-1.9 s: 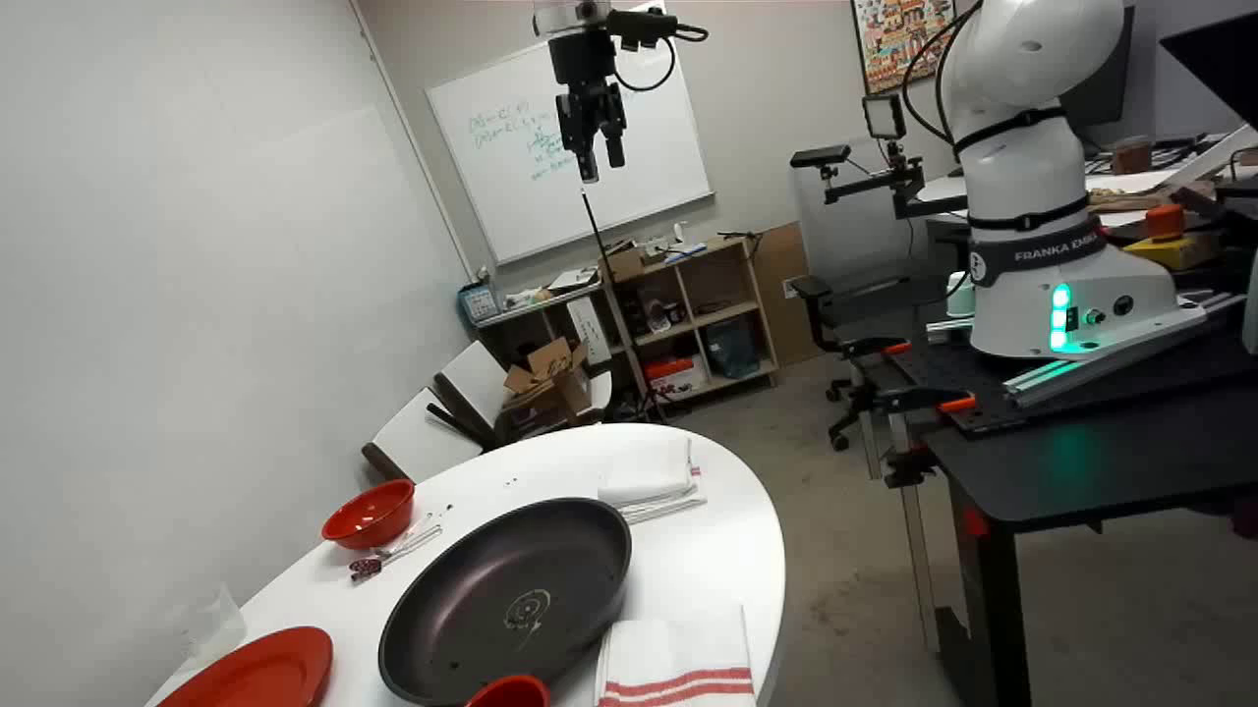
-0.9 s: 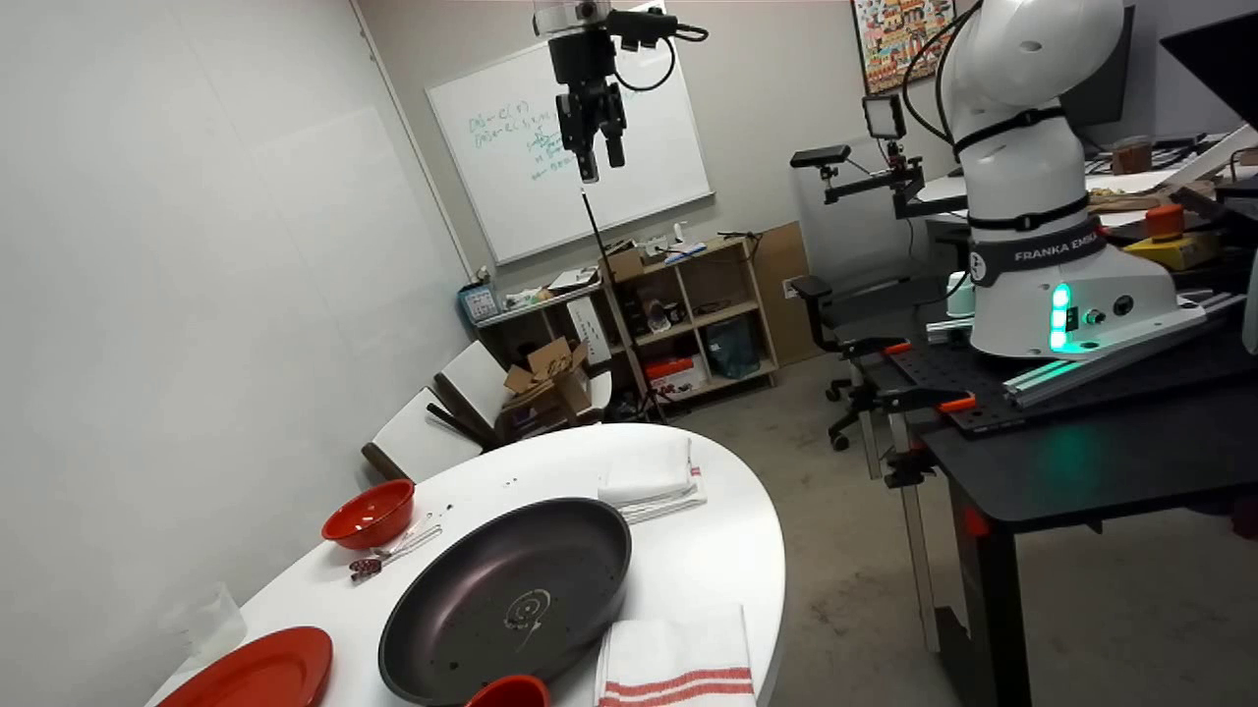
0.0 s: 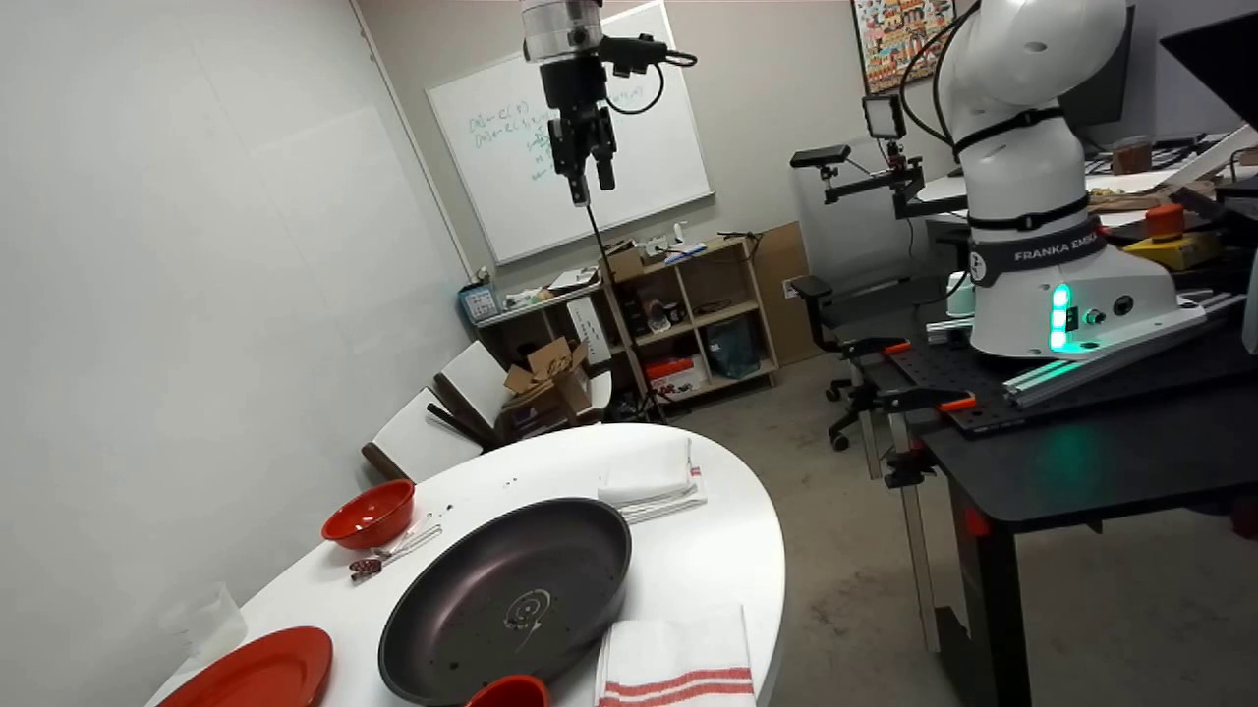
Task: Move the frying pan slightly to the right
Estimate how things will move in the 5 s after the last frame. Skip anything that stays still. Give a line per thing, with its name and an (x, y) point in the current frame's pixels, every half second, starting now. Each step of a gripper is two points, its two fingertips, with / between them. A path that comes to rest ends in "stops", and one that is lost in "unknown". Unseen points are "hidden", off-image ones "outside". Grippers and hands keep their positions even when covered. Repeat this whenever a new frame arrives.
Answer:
gripper: (604, 190)/(580, 207) (551, 238)/(527, 247) (513, 279)/(485, 280) (518, 329)/(488, 334) (519, 350)/(491, 355) (536, 392)/(509, 402) (540, 460)/(513, 477) (530, 450)/(496, 467) (554, 486)/(523, 508) (564, 506)/(536, 530) (561, 516)/(549, 526)

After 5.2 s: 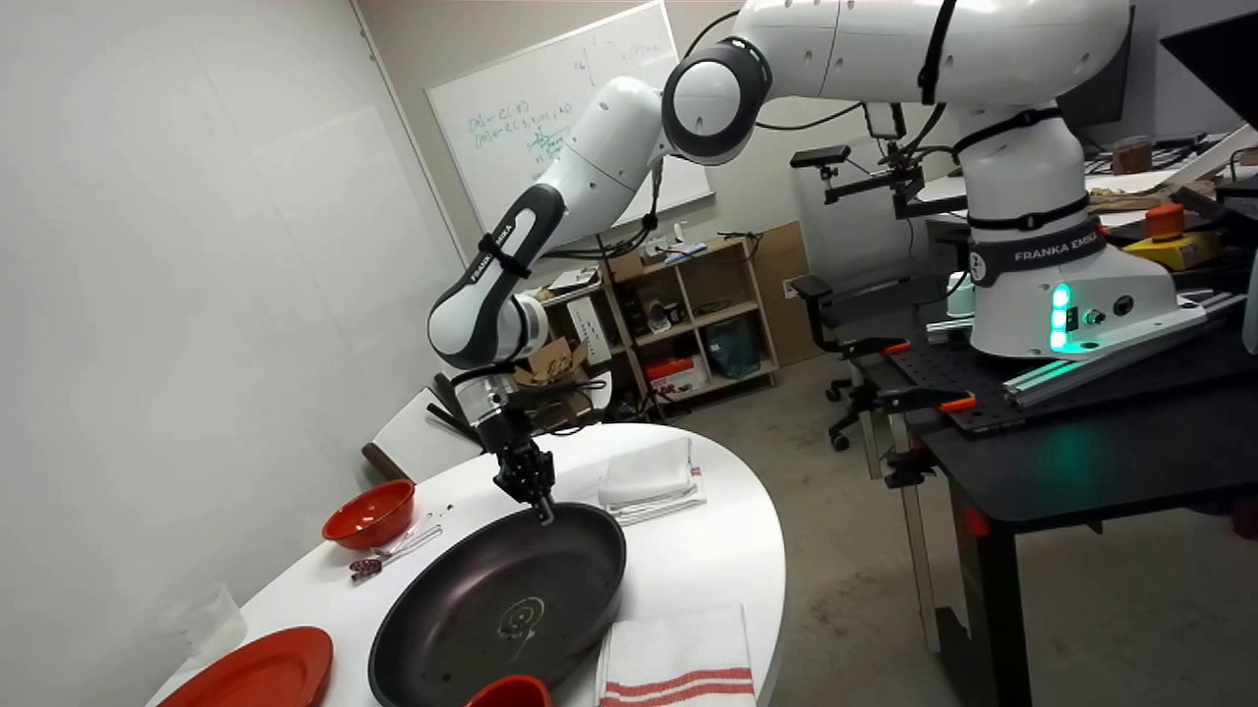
black frying pan: (495, 611) (486, 598) (487, 587) (497, 569) (514, 552) (530, 534) (539, 526) (551, 526) (564, 524) (572, 523) (580, 522)
folded white towel: (649, 471) (649, 471) (649, 471) (649, 471) (653, 469) (668, 460) (678, 452) (687, 449) (696, 446) stops
thin metal skewers: (655, 509) (655, 509) (655, 509) (655, 509) (657, 506) (666, 498) (672, 491) (687, 487) (700, 481) (705, 478) (711, 476)
gripper: (557, 518)/(552, 522) (557, 512)/(554, 514) (556, 501)/(553, 502) (561, 485)/(559, 486) (577, 472)/(575, 473) (594, 459)/(592, 460) (602, 453)/(600, 454) (611, 452)/(609, 453) (618, 450)/(617, 451) stops

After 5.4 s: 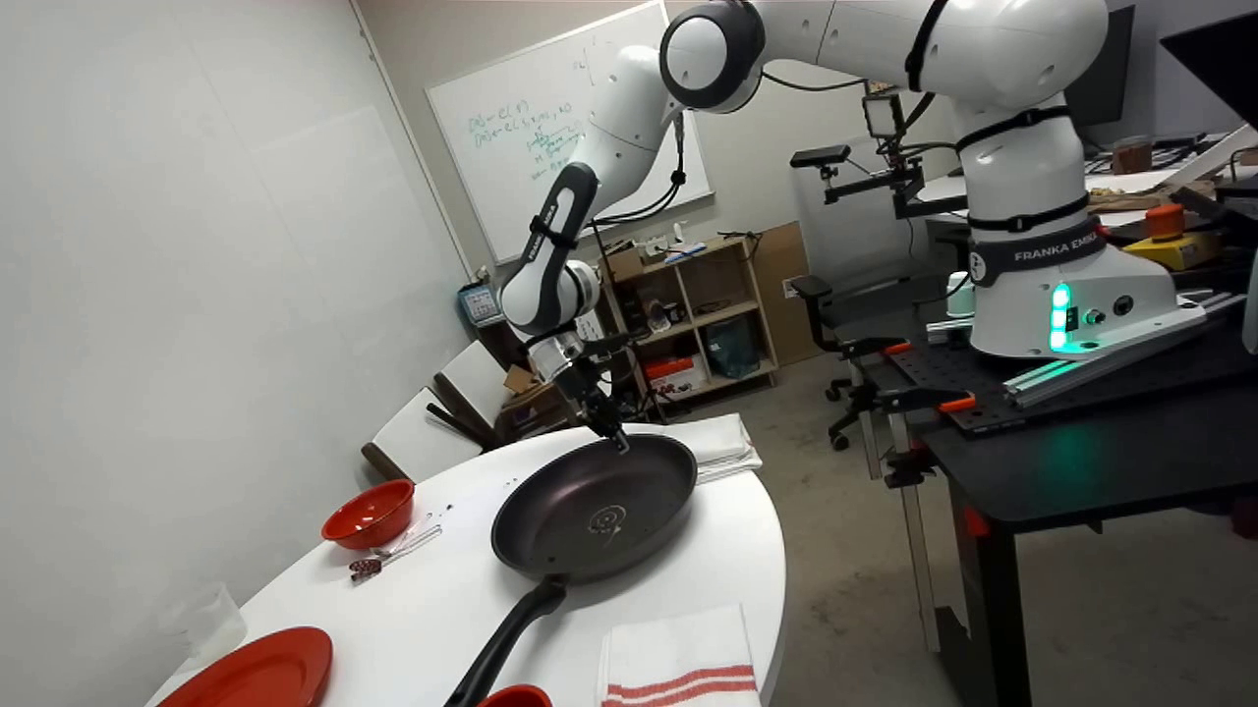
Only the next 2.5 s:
gripper: (630, 448)/(628, 451) (650, 448)/(642, 460) (645, 439)/(634, 456) (637, 409)/(627, 426) (644, 384)/(635, 401) (652, 385)/(646, 403)

